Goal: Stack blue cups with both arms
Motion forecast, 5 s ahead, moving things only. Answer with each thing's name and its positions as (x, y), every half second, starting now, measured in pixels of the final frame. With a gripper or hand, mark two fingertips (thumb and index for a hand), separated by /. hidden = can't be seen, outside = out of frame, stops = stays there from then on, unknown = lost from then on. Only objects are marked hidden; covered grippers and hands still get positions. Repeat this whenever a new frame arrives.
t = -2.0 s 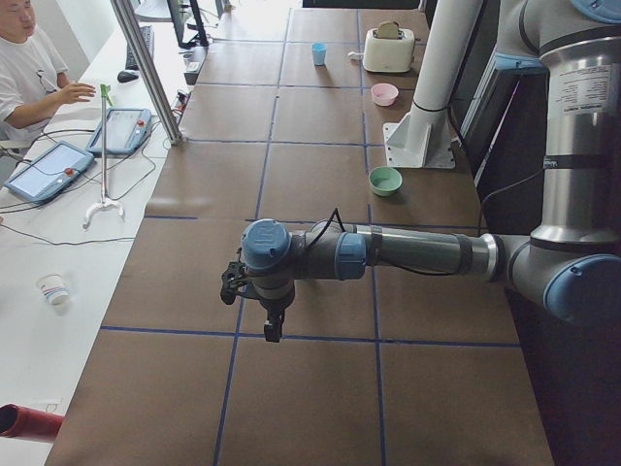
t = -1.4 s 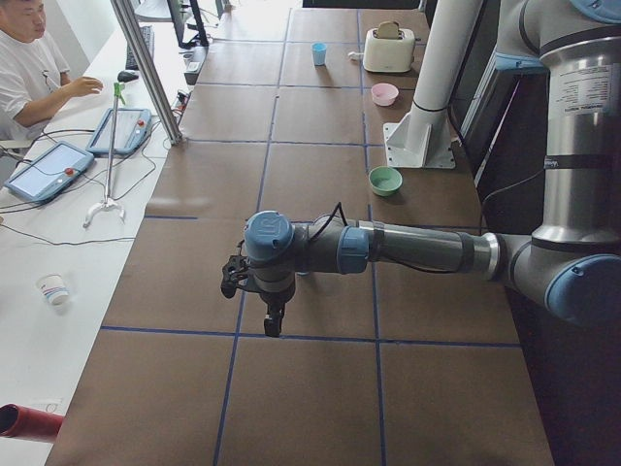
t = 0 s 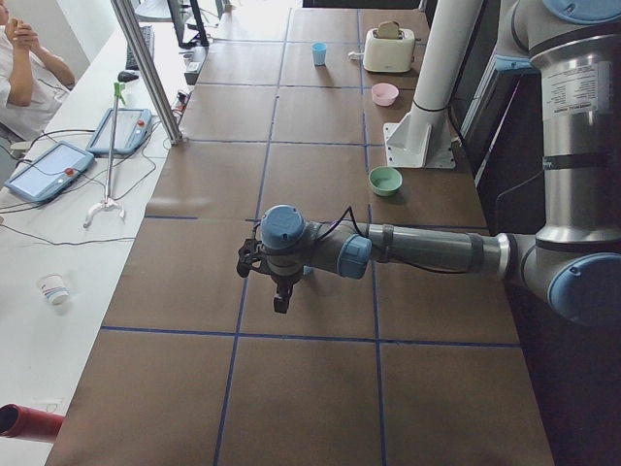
light blue cup: (306, 262) (306, 262) (306, 262) (306, 262) (302, 227) (297, 173) (296, 139) (300, 132) stops
left gripper: (280, 313)/(282, 306) (290, 296)/(292, 288) (296, 283)/(298, 274) (295, 278)/(298, 270) (295, 239)/(297, 232) (296, 182)/(296, 176) (298, 146)/(298, 141) (302, 139)/(302, 133) stops
hand on the left: (14, 24)/(23, 22) (12, 21)/(22, 20) (12, 21)/(19, 19) (12, 26)/(11, 22) (11, 28)/(11, 23) (11, 29)/(14, 24) stops
hand on the right: (18, 25)/(14, 27) (13, 20)/(8, 21) (10, 18)/(4, 19) (9, 21)/(2, 22) stops

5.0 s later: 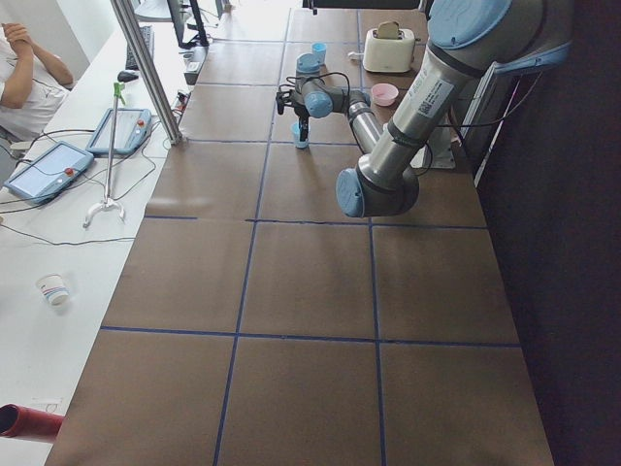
light blue cup: (319, 54) (319, 54) (319, 54) (319, 54) (319, 54) (312, 52) (306, 71) (300, 91) (297, 102) hidden hidden
left gripper: (304, 141)/(304, 134) (302, 136)/(302, 130) (300, 132)/(301, 127) (296, 131)/(298, 126) (291, 131)/(293, 126) (283, 133)/(284, 128) (278, 145)/(279, 139) (274, 157)/(275, 151) (272, 163)/(273, 157) stops
right gripper: (314, 15)/(314, 12) (317, 25)/(317, 22) (320, 35)/(320, 32) (320, 43)/(320, 39) (319, 48)/(319, 44) (312, 45)/(312, 41) (306, 65)/(306, 61) (300, 86)/(300, 81) (298, 100)/(298, 95) (301, 107)/(301, 102) (302, 111)/(302, 106)

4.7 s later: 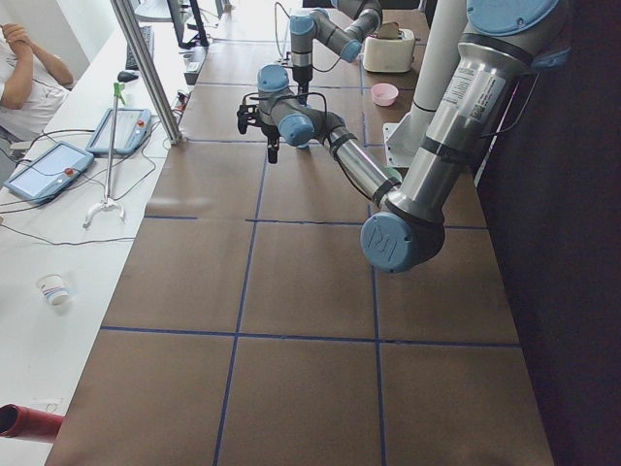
left gripper: (273, 163)/(274, 157) (273, 163)/(274, 157) (273, 163)/(274, 157) (261, 201)/(263, 196) (245, 251)/(250, 246) (236, 293)/(243, 289) (250, 316)/(257, 311) (264, 339)/(270, 333) (268, 349)/(274, 343) (268, 354)/(274, 348) (269, 359)/(275, 353)
right gripper: (302, 111)/(302, 106) (302, 112)/(302, 107) (303, 113)/(303, 108) (301, 86)/(301, 81) (299, 50)/(299, 46) (297, 23)/(297, 19) outside outside outside outside outside
hand on the left: (10, 29)/(15, 25) (10, 29)/(15, 25) (10, 29)/(16, 25) (10, 26)/(16, 20) (10, 23)/(16, 12) stops
hand on the right: (11, 26)/(2, 27) (11, 26)/(2, 27) (11, 26)/(3, 27) (15, 25)/(9, 21) (20, 23)/(15, 13) (23, 21)/(20, 7) stops

